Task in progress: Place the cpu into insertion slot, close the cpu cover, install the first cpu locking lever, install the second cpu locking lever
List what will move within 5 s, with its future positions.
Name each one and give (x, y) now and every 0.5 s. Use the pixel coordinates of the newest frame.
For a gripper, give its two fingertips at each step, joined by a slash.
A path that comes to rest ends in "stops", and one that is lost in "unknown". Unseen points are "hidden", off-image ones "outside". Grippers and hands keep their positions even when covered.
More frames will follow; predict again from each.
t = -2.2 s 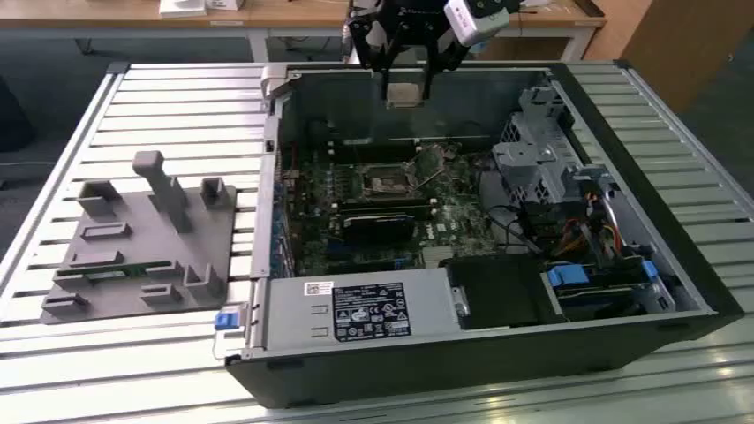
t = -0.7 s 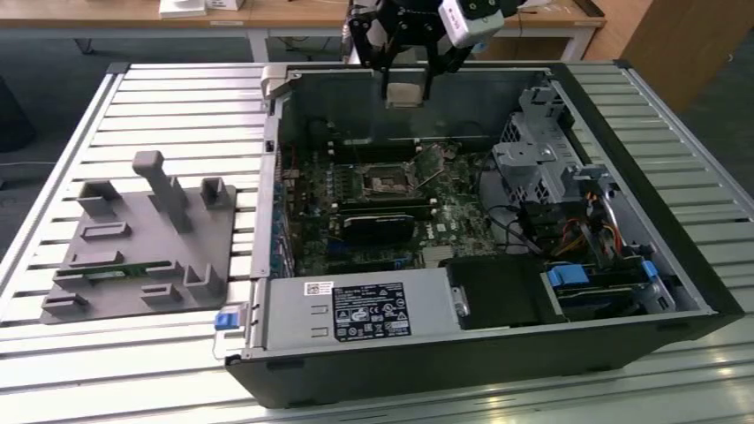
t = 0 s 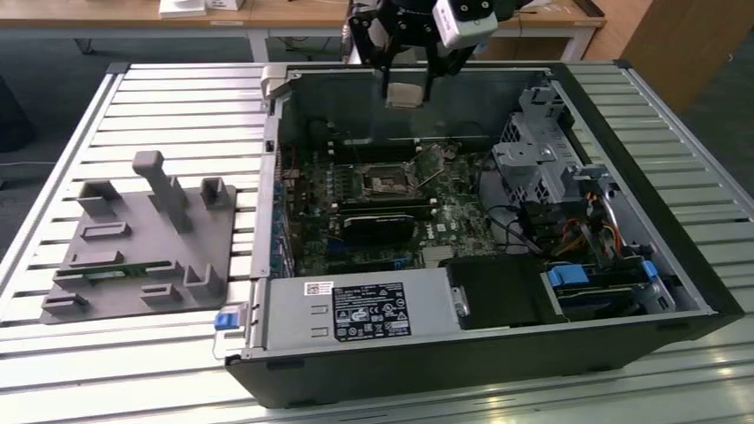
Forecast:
silver CPU chip: (405, 95) (405, 96) (405, 97) (405, 97) (403, 98) (399, 98) (395, 99) stops
gripper: (422, 108)/(387, 104) (423, 110)/(388, 104) (423, 111)/(390, 103) (424, 112)/(391, 103) (423, 113)/(390, 103) (420, 113)/(387, 103) (414, 114)/(382, 103) (411, 115)/(379, 103) stops

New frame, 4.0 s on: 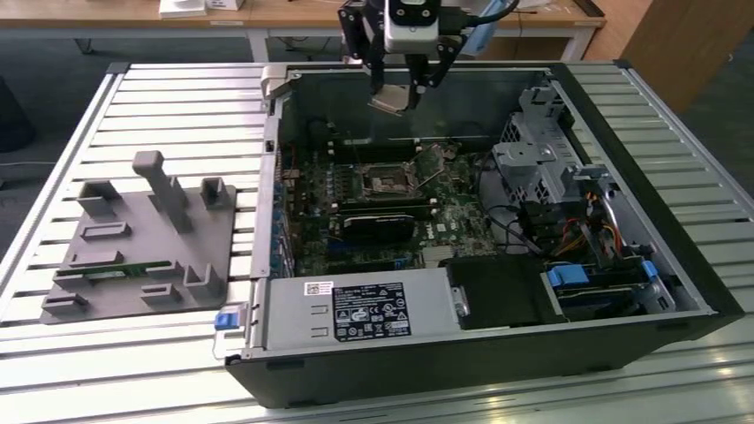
gripper: (410, 116)/(379, 104) (410, 117)/(380, 104) (409, 118)/(380, 104) (408, 119)/(380, 104) (408, 121)/(381, 104) (408, 123)/(383, 105) (407, 125)/(385, 106) (407, 127)/(387, 107) (406, 130)/(388, 109) stops

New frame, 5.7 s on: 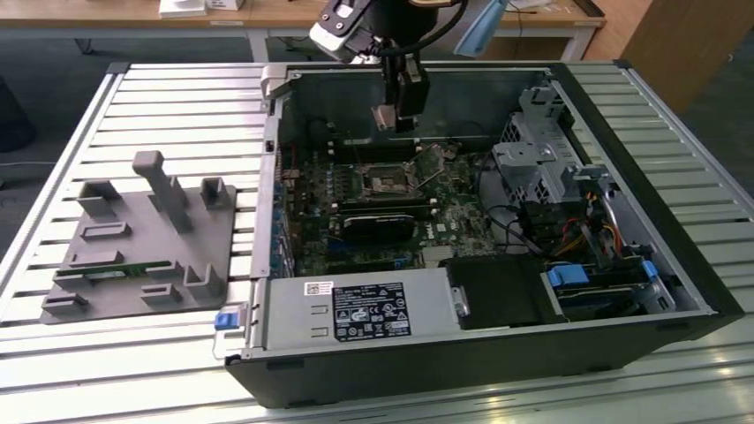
silver CPU chip: (391, 117) (391, 120) (391, 124) (391, 127) (391, 130) (391, 131) (391, 133) (390, 134) (390, 136) stops
gripper: (402, 140)/(394, 117) (401, 144)/(394, 121) (401, 147)/(393, 125) (400, 151)/(393, 128) (400, 153)/(393, 131) (401, 155)/(393, 132) (400, 156)/(393, 133) (400, 156)/(392, 134) (398, 157)/(392, 135) stops

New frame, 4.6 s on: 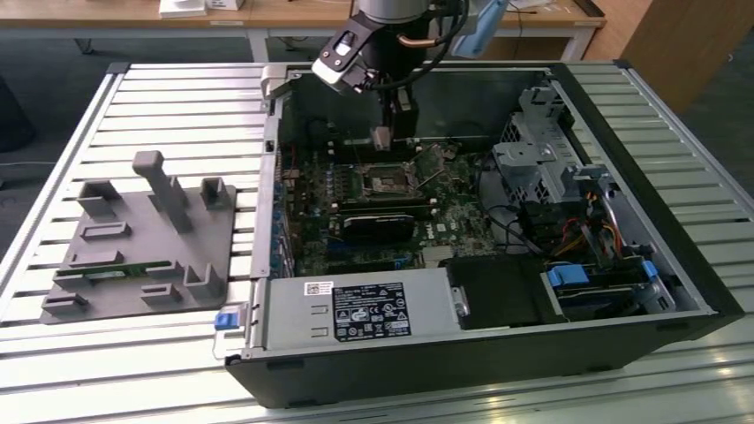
silver CPU chip: (389, 138) (388, 141) (388, 143) (388, 146) (388, 148) (388, 150) (388, 153) (389, 156) (388, 159) stops
gripper: (397, 159)/(390, 138) (396, 162)/(390, 140) (395, 165)/(389, 144) (394, 169)/(389, 148) (394, 170)/(389, 149) (394, 171)/(389, 150) (395, 174)/(389, 153) (394, 178)/(389, 157) (394, 179)/(389, 158) (393, 181)/(388, 161) (393, 185)/(388, 164)

